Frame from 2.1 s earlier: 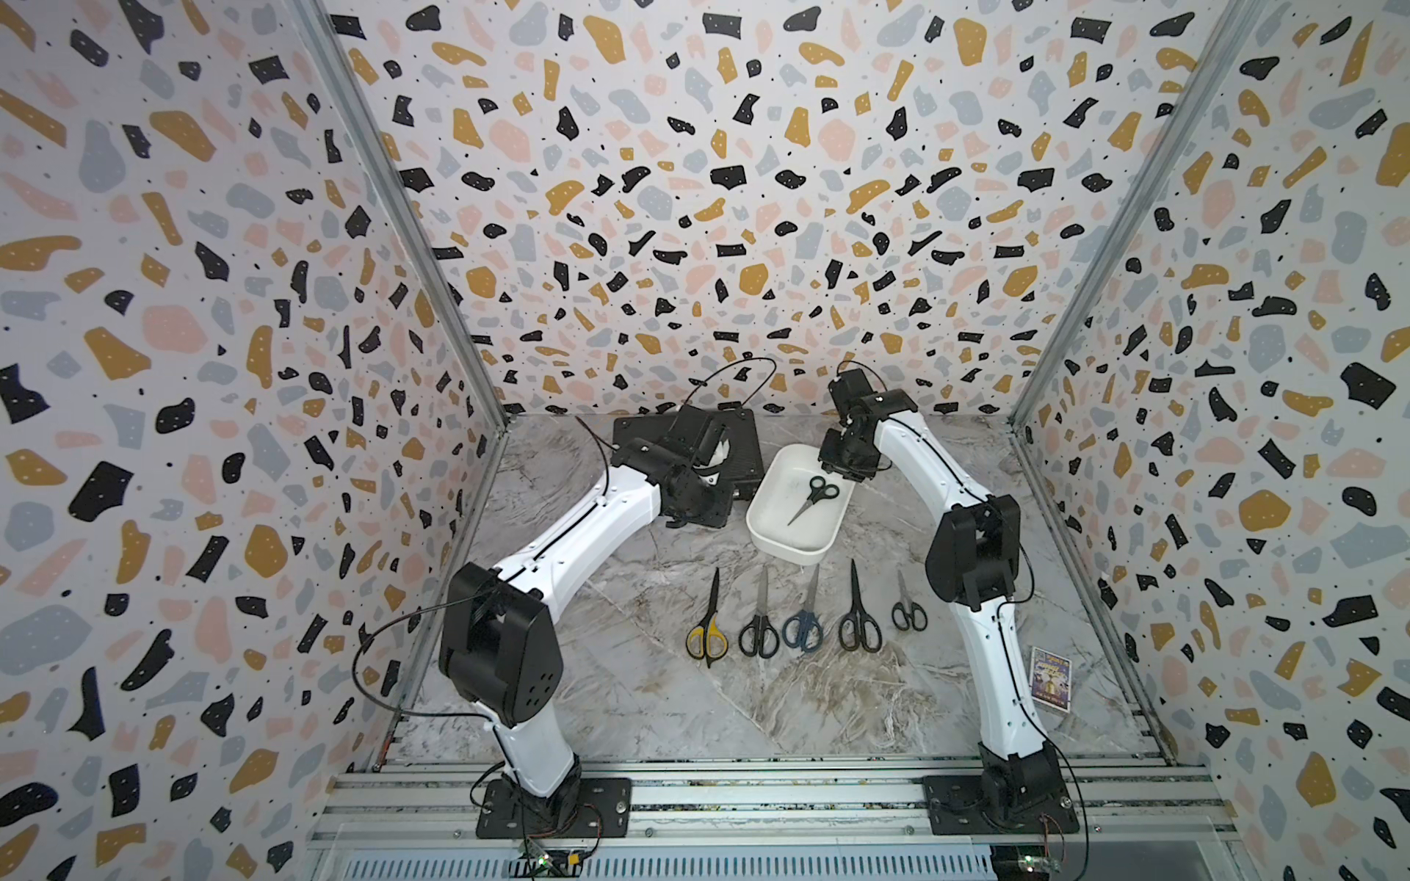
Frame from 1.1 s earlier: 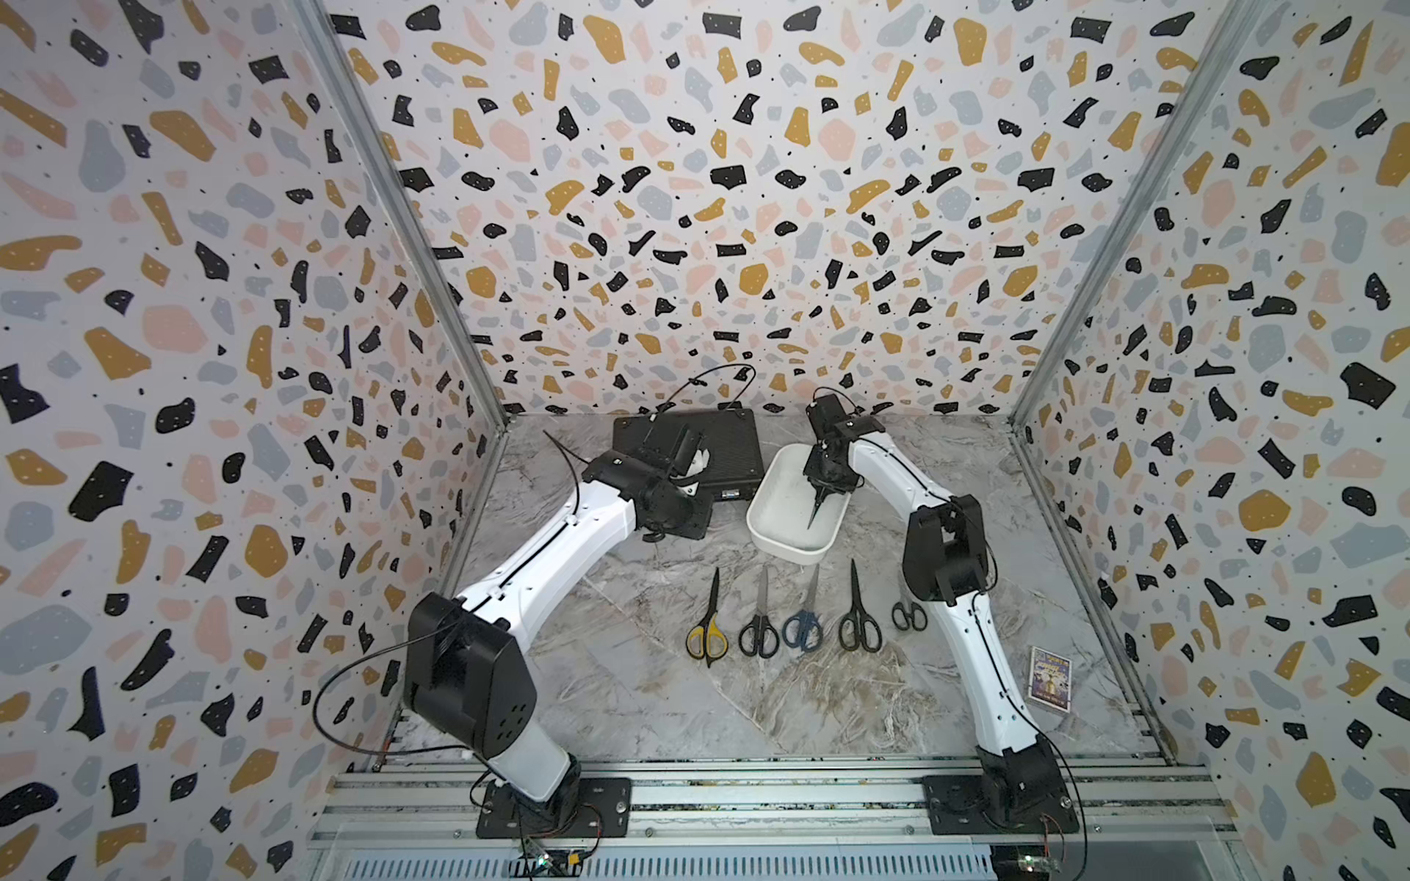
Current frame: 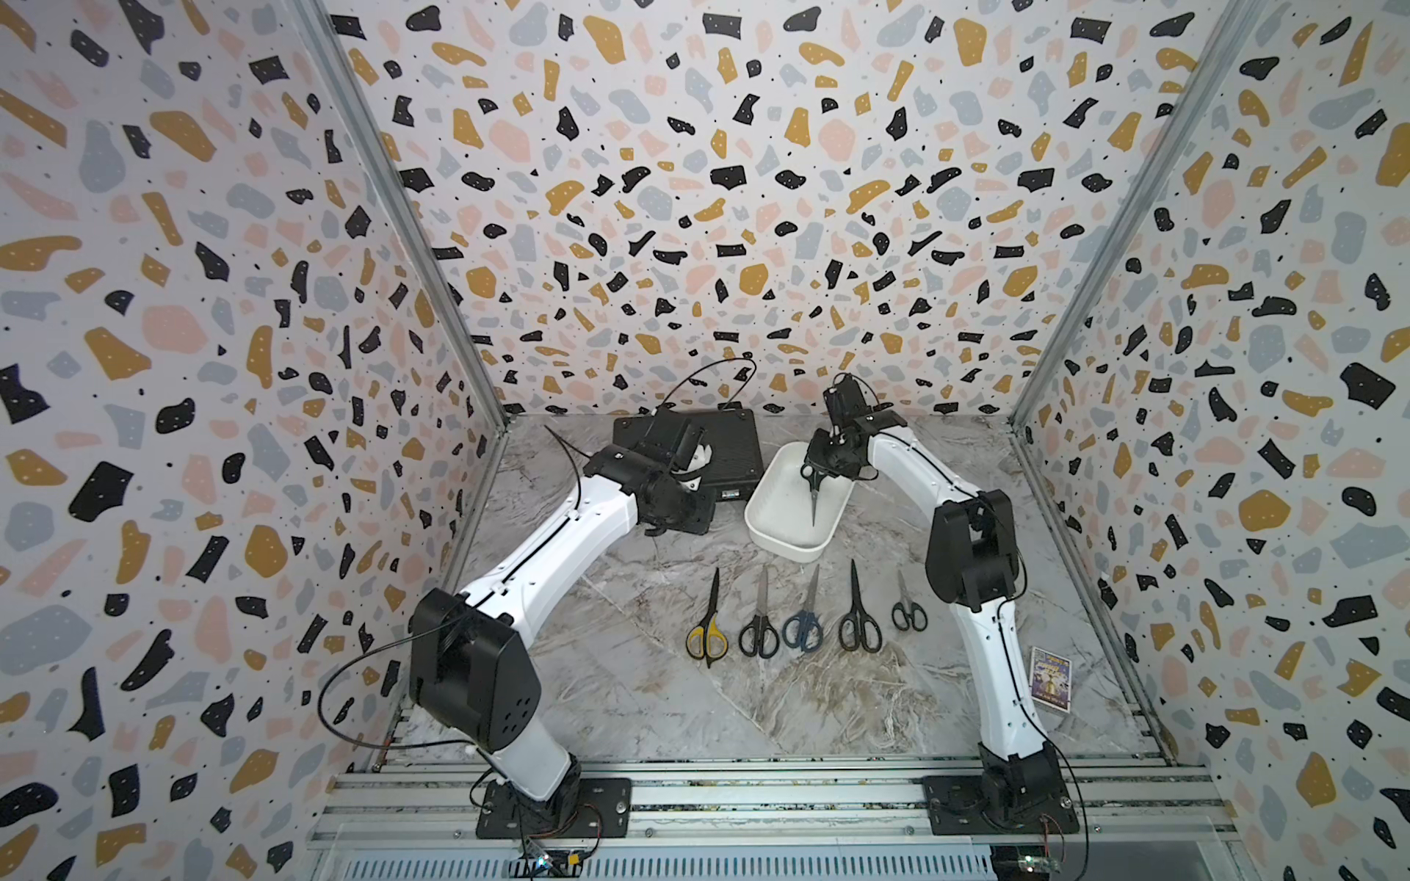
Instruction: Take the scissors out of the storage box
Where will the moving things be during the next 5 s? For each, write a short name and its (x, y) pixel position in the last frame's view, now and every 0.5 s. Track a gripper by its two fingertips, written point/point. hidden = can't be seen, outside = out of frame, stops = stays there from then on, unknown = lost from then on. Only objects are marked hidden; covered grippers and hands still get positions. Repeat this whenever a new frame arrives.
left gripper: (690, 531)/(709, 526) (700, 523)/(720, 519) (703, 522)/(723, 518) (703, 522)/(723, 518) (703, 523)/(723, 519) (703, 518)/(723, 513) stops
right gripper: (804, 471)/(822, 478) (815, 459)/(832, 467) (817, 478)/(835, 485) (815, 480)/(832, 486) (813, 478)/(831, 485) (817, 473)/(835, 480) (822, 457)/(840, 466) (802, 476)/(820, 485) (817, 487)/(835, 496) (810, 497)/(827, 505) (802, 507)/(820, 515)

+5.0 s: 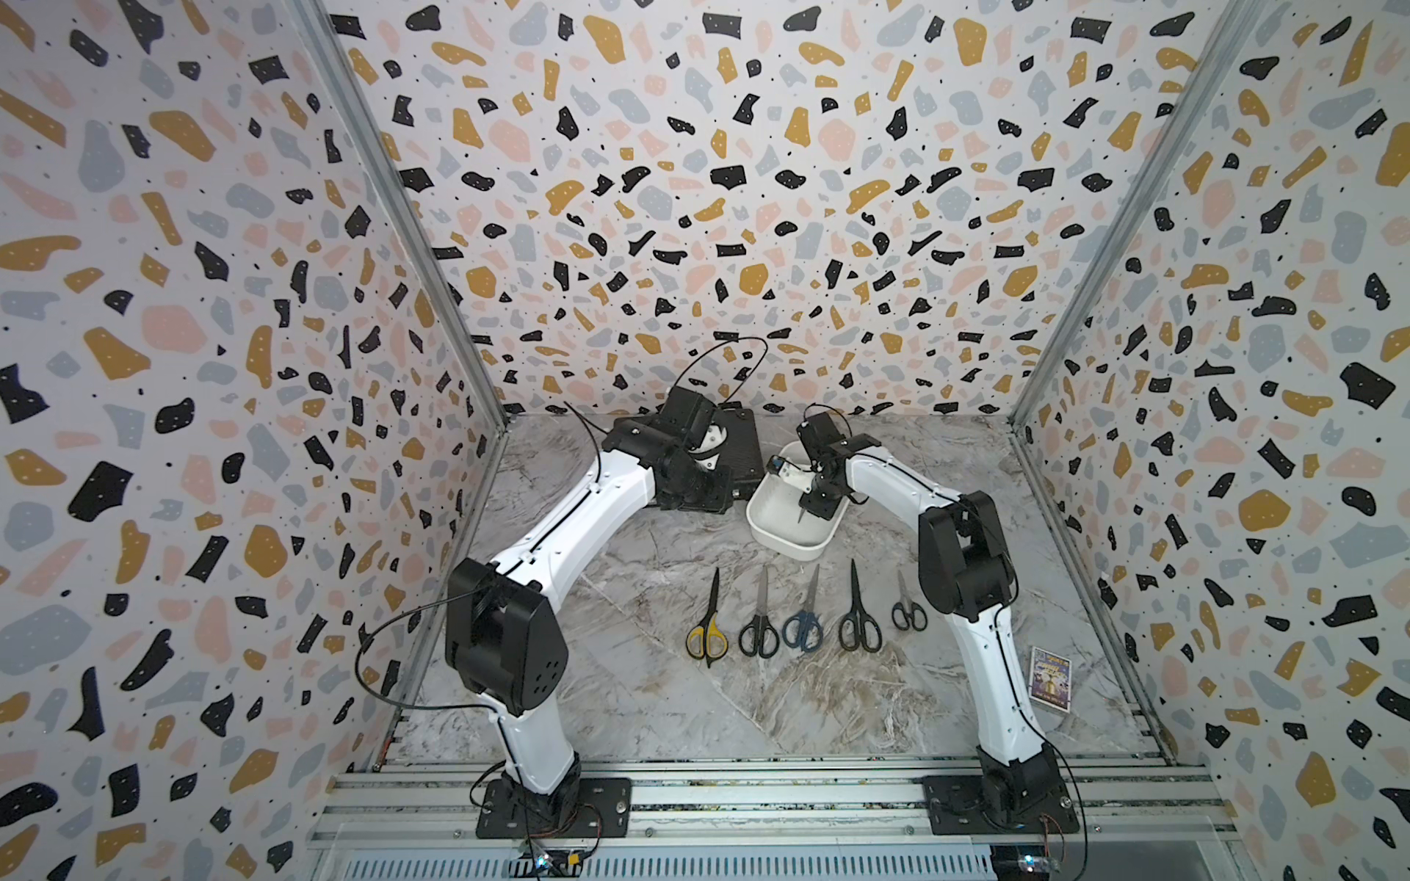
white storage box: (800, 500) (801, 498) (802, 496) (802, 496) (803, 496) (818, 487) (864, 436) (861, 482) (858, 494) stops
small black-handled scissors: (806, 491) (799, 489) (786, 485) (786, 485) (787, 485) (797, 480) (839, 447) (850, 504) (852, 521) stops
right gripper: (802, 507)/(820, 515) (797, 497)/(814, 505) (784, 491)/(802, 500) (834, 453)/(849, 459) (838, 471)/(851, 477) (848, 476)/(861, 481) (892, 423)/(903, 427) (867, 452)/(878, 450) (854, 462)/(865, 457) (846, 469)/(858, 466) (875, 452)/(891, 456)

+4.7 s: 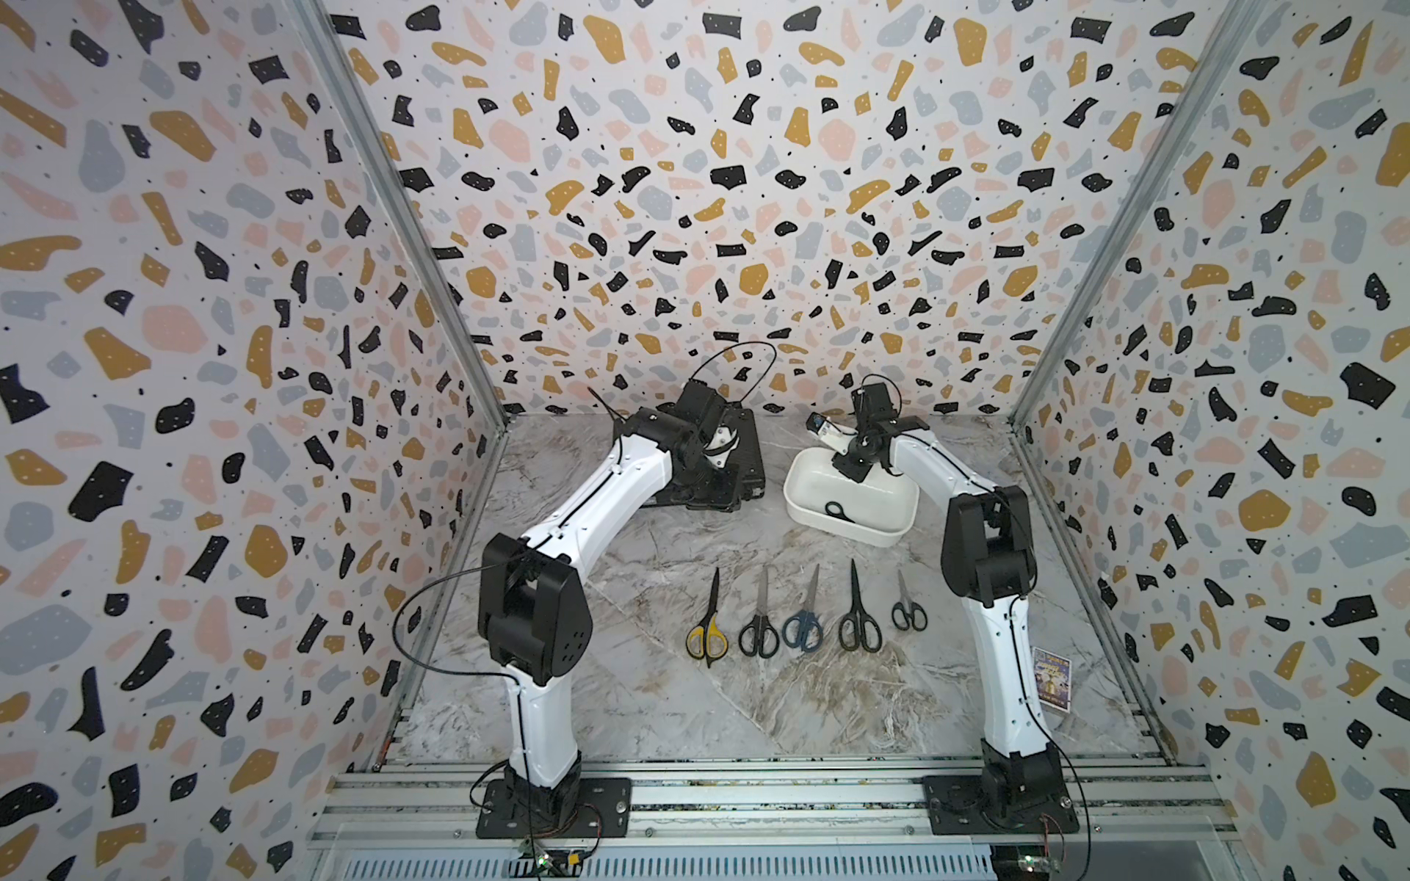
white storage box: (853, 496) (853, 496) (851, 492) (842, 476) (832, 459) (845, 489) stops
small black-handled scissors: (848, 515) (848, 515) (847, 512) (839, 497) (832, 481) (846, 517) (857, 528) (852, 521) (846, 518) stops
left gripper: (718, 509)/(738, 504) (718, 509)/(738, 505) (718, 511)/(738, 507) (718, 511)/(738, 507) (718, 511)/(738, 507) (724, 506)/(743, 500) (739, 517)/(757, 510) (753, 515)/(770, 509) (774, 507)/(793, 499) (799, 514)/(817, 505) (815, 528)/(832, 518)
right gripper: (842, 474)/(855, 471) (890, 455)/(907, 461) (906, 490)/(919, 495) (898, 476)/(910, 480) (890, 461)/(901, 465) (893, 470)/(904, 475) (895, 470)/(906, 474) (892, 466)/(903, 471) (891, 473)/(902, 477) (901, 468)/(909, 476) (905, 463)/(911, 474)

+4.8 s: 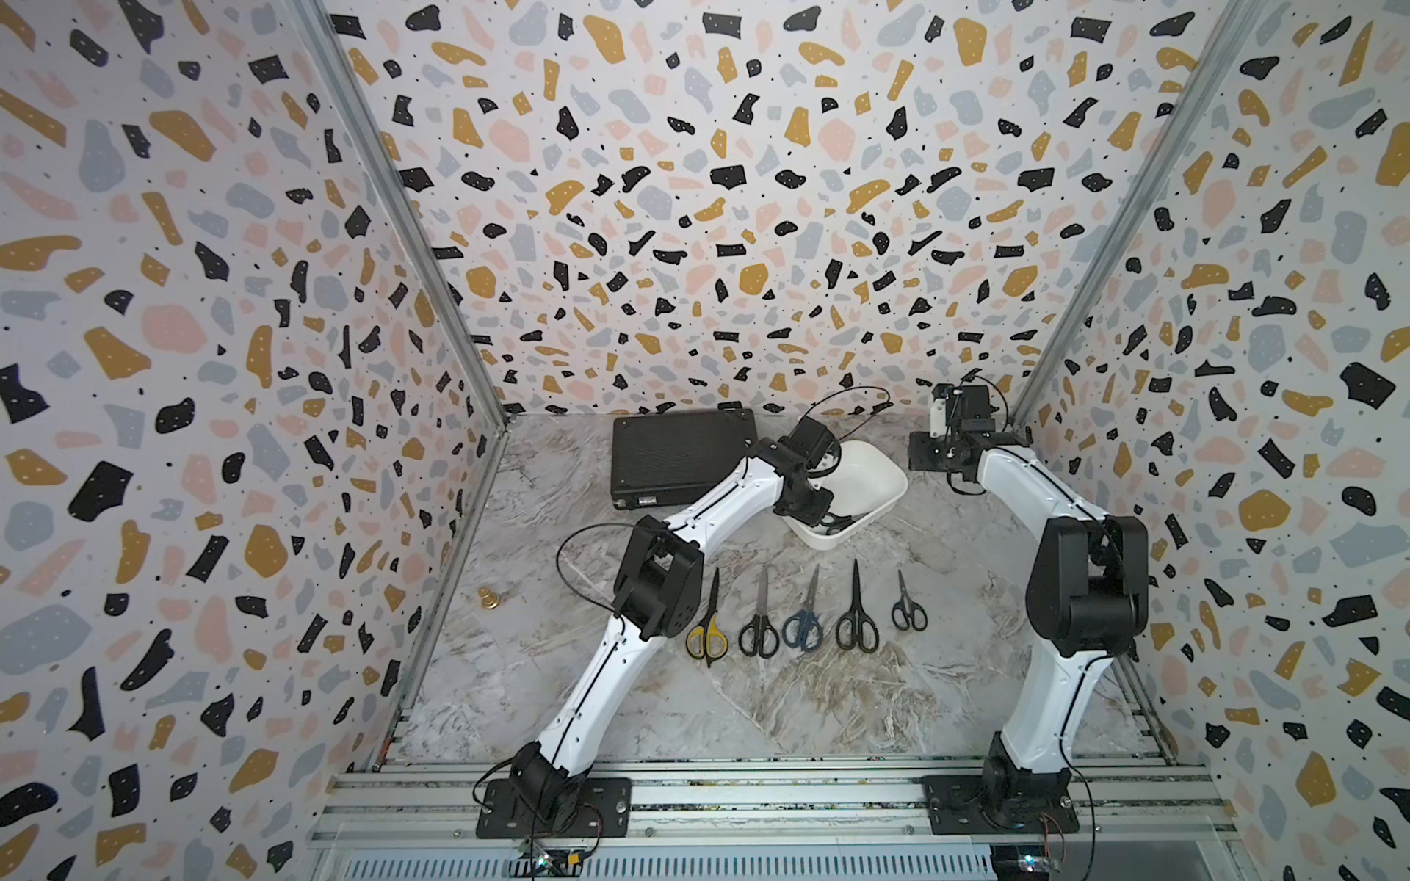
white storage box: (844, 493) (835, 498) (829, 499) (822, 501) (817, 502) (813, 499) (809, 496) (808, 496) (808, 496) (815, 496) (822, 486)
small black-handled scissors: (844, 520) (833, 524) (825, 524) (817, 524) (809, 524) (803, 523) (797, 522) (808, 524) (808, 524) (813, 526) (823, 522)
left gripper: (813, 526)/(831, 518) (817, 531)/(835, 520) (814, 532)/(833, 521) (811, 532)/(830, 523) (796, 532)/(816, 523) (736, 526)/(757, 520) (675, 521)/(697, 516) (667, 533)/(687, 528) (689, 507)/(709, 502) (703, 504)/(723, 500) (742, 508)/(761, 502)
right gripper: (910, 458)/(914, 469) (897, 469)/(906, 480) (890, 472)/(899, 483) (883, 475)/(893, 485) (877, 477)/(888, 486) (879, 472)/(889, 482) (881, 468)/(890, 479) (873, 459)/(883, 469) (863, 466)/(875, 474) (861, 482)/(873, 487) (867, 467)/(878, 471)

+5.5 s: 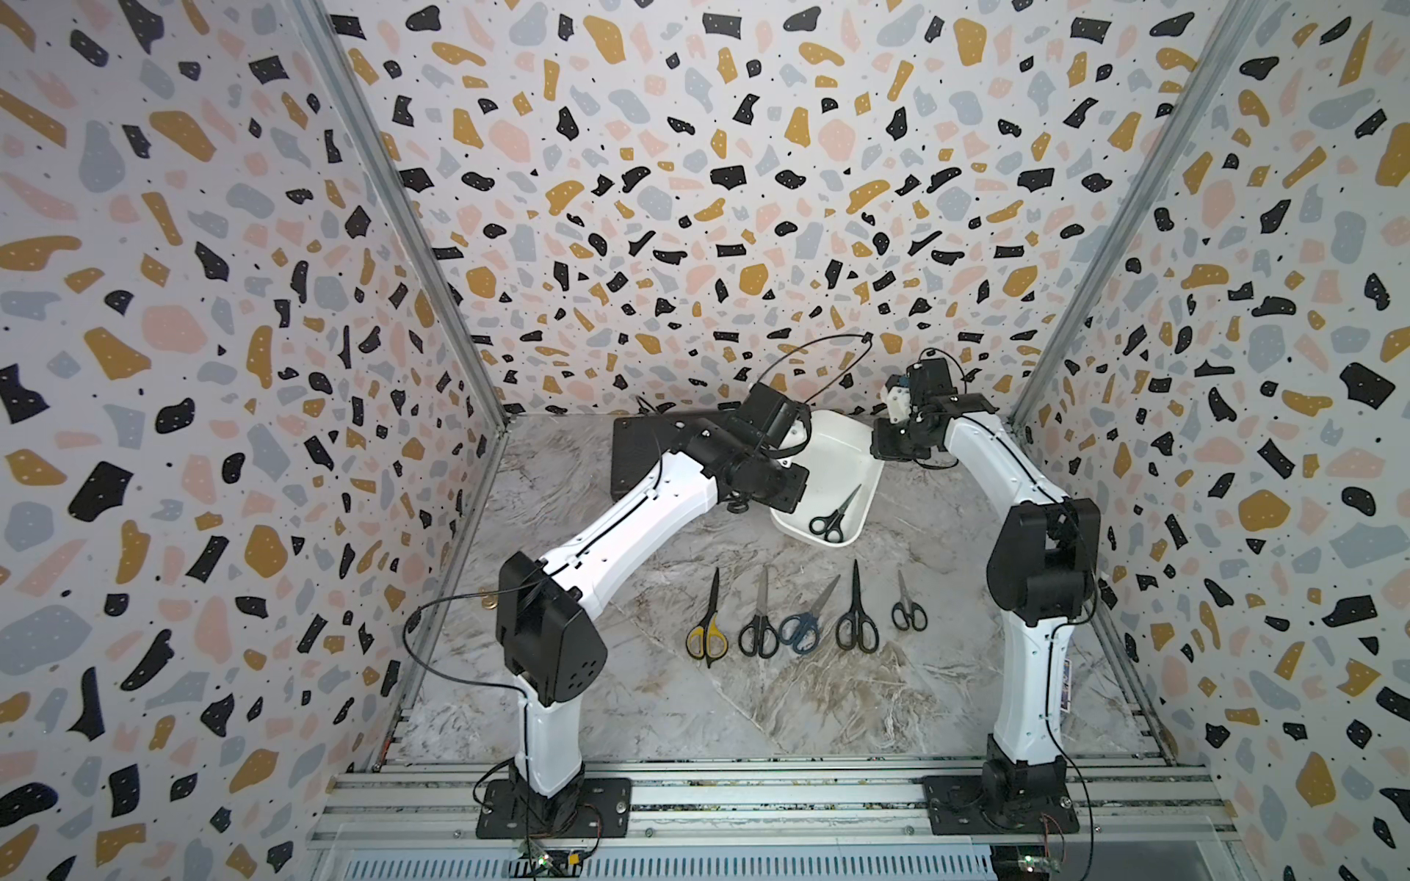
white storage box: (828, 476) (821, 476) (813, 476) (806, 476) (802, 474) (800, 476) (800, 487) (820, 489) (804, 483) (794, 479) (785, 476)
small black-handled scissors: (833, 518) (823, 520) (814, 522) (806, 524) (804, 523) (797, 521) (771, 518) (822, 526) (806, 525) (794, 524) (783, 525)
left gripper: (782, 511)/(800, 504) (784, 523)/(803, 515) (787, 535)/(806, 526) (788, 544)/(808, 535) (786, 543)/(806, 534) (777, 537)/(796, 529) (738, 511)/(758, 507) (683, 518)/(703, 513) (765, 526)/(783, 517) (771, 537)/(789, 529) (766, 540)/(786, 531)
right gripper: (873, 452)/(884, 456) (863, 449)/(874, 454) (854, 447)/(865, 451) (845, 445)/(856, 449) (842, 445)/(853, 449) (840, 447)/(851, 452) (844, 460)/(855, 465) (866, 463)/(877, 467) (845, 453)/(856, 458) (835, 448)/(846, 452) (828, 441)/(839, 446)

